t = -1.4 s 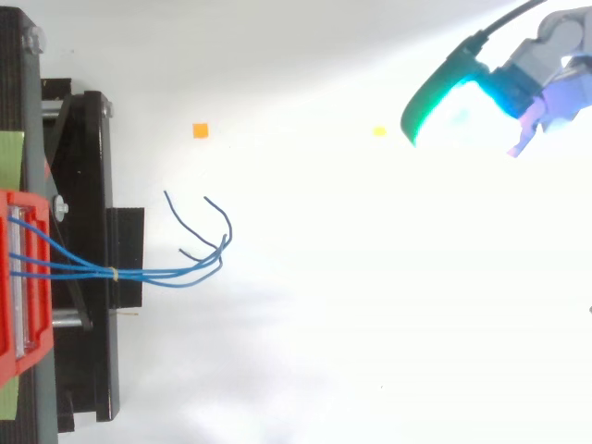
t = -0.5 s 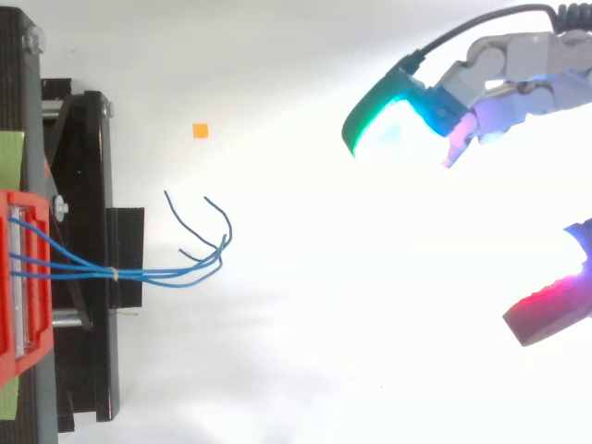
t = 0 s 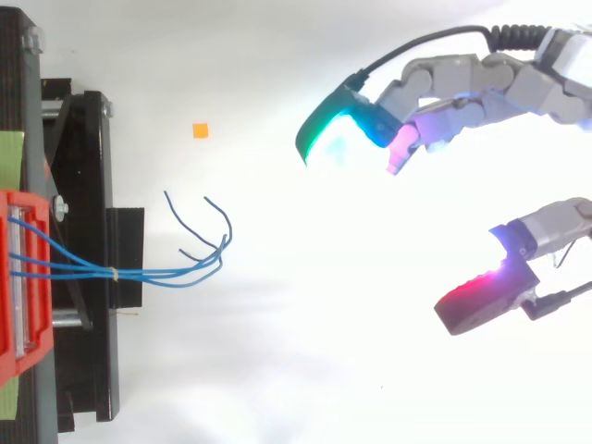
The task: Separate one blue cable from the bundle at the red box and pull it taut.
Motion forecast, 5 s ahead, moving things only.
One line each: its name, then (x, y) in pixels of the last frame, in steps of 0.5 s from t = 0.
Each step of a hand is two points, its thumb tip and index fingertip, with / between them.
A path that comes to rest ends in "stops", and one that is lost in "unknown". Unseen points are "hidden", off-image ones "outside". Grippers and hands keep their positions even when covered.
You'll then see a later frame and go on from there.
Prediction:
blue cable: (137, 268) (137, 268) (137, 268) (137, 268) (137, 268) (139, 279) (147, 304) (157, 315) (161, 301) (161, 296) (159, 289)
blue cable with yellow tie: (139, 277) (139, 277) (139, 277) (139, 277) (139, 277) (140, 288) (147, 315) (157, 330) (161, 319) (160, 315) (155, 309)
blue cable: (142, 273) (142, 273) (142, 273) (142, 273) (142, 273) (145, 285) (154, 316) (164, 334) (166, 324) (166, 322) (163, 320)
five-fingered robot hand: (433, 297)/(328, 186) (359, 295)/(267, 200) (284, 292)/(206, 214) (236, 304)/(163, 236) (205, 326)/(132, 264) (180, 357)/(109, 301) (170, 392)/(114, 342) (161, 401)/(138, 358) (152, 378)/(153, 351) (163, 371)/(161, 348) (157, 355)/(164, 341)

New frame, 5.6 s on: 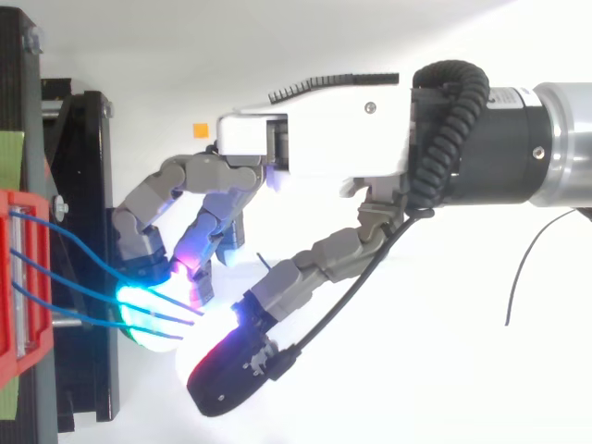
blue cable: (163, 334) (165, 341) (163, 344) (166, 363) (166, 364) (166, 356) (166, 364) stops
five-fingered robot hand: (185, 376)/(164, 347) (175, 375)/(166, 354) (179, 376)/(168, 355) (203, 392)/(168, 356) (171, 368)/(169, 352) (178, 371)/(170, 352) (164, 349)/(173, 350) (172, 361)/(174, 350) (189, 376)/(175, 351) (166, 343)/(176, 347) (168, 347)/(177, 347)

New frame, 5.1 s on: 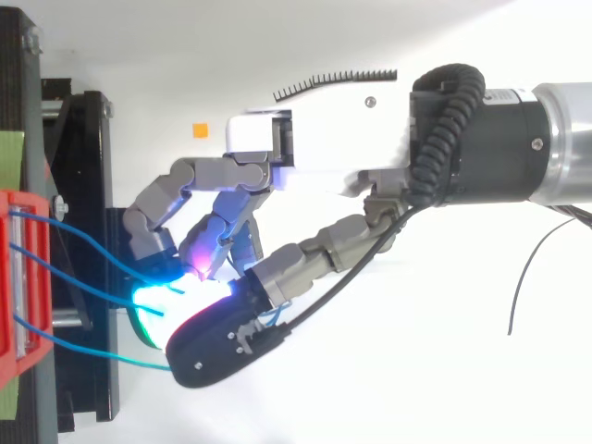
blue cable: (159, 282) (159, 275) (159, 275) (159, 276) (159, 274) (159, 276) (159, 274) stops
blue cable with yellow tie: (155, 312) (159, 318) (161, 321) (161, 327) (161, 328) (161, 331) (159, 328) (159, 326) stops
five-fingered robot hand: (169, 350)/(178, 347) (190, 360)/(185, 345) (199, 369)/(187, 347) (199, 372)/(187, 350) (194, 367)/(186, 348) (190, 367)/(183, 350) (184, 357)/(180, 349) (180, 351)/(180, 347) (174, 344)/(177, 342) stops

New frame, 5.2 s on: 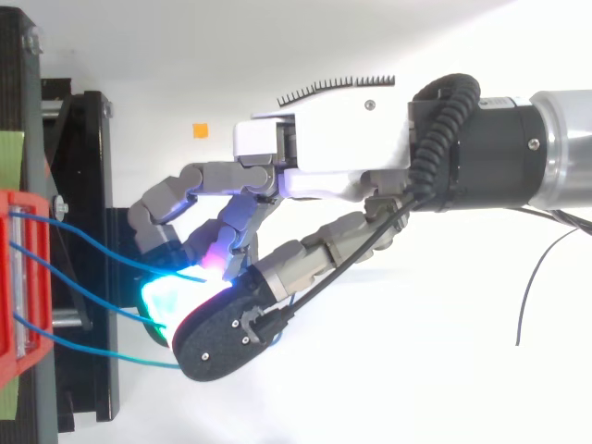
blue cable: (159, 270) (159, 267) (160, 247) (161, 228) (162, 232) (163, 239) (163, 244) (164, 249) (166, 258) (166, 266) (169, 262)
blue cable with yellow tie: (157, 324) (157, 323) (152, 316) (146, 310) stops
blue cable: (170, 363) (170, 361) (170, 336) (170, 311) (172, 310) (172, 313) (173, 315) (175, 317) (176, 317) (176, 317) (178, 322)
five-fingered robot hand: (176, 346)/(180, 344) (177, 330)/(182, 336) (178, 300)/(184, 306) (176, 268)/(185, 277) (172, 268)/(184, 280) (173, 282)/(183, 288) (173, 286)/(185, 291) (173, 288)/(187, 294) (175, 299)/(188, 300) (176, 311)/(186, 308) (186, 314)/(193, 303)

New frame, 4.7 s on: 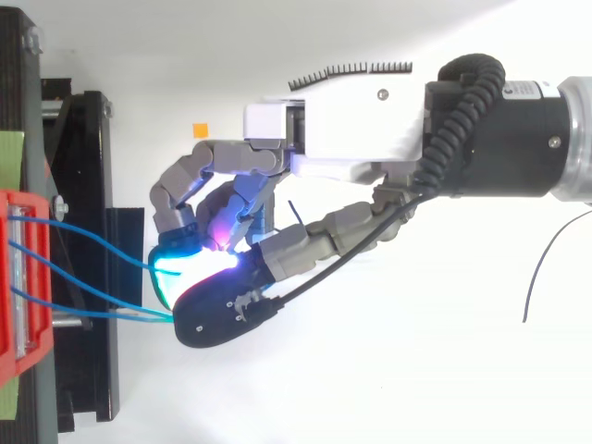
blue cable: (166, 267) (170, 259) (170, 256) (171, 255) (172, 261) (175, 268) (179, 269) (179, 269) (181, 262) (182, 262) (186, 267)
blue cable: (176, 318) (179, 325) (179, 324) (179, 322) (180, 325) (182, 328) (184, 330) (185, 330) (187, 342) (190, 347) (193, 333)
five-fingered robot hand: (176, 313)/(185, 310) (192, 314)/(199, 299) (201, 321)/(199, 300) (179, 300)/(194, 295) (180, 309)/(194, 303) (182, 319)/(191, 312) (183, 323)/(189, 316) (182, 323)/(189, 316) (190, 319)/(197, 311) (194, 321)/(202, 312) (195, 324)/(204, 316)

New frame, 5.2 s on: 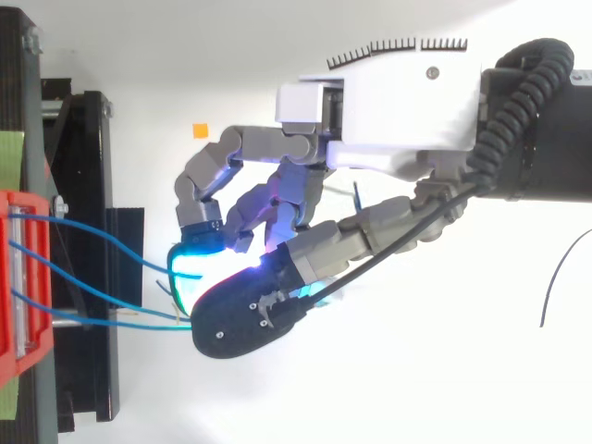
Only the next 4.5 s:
blue cable: (189, 269) (191, 267) (192, 261) (192, 253) (189, 248) (190, 223) (189, 218) stops
blue cable: (194, 324) (194, 324) (196, 316) (196, 297) (195, 280) (194, 284) (193, 301) stops
five-fingered robot hand: (195, 325)/(204, 316) (195, 319)/(204, 313) (194, 311)/(200, 304) (197, 296)/(201, 292) (196, 290)/(197, 288) (194, 295)/(194, 293) (205, 315)/(193, 301) (226, 319)/(200, 293) (203, 299)/(192, 285) (188, 295)/(187, 287)

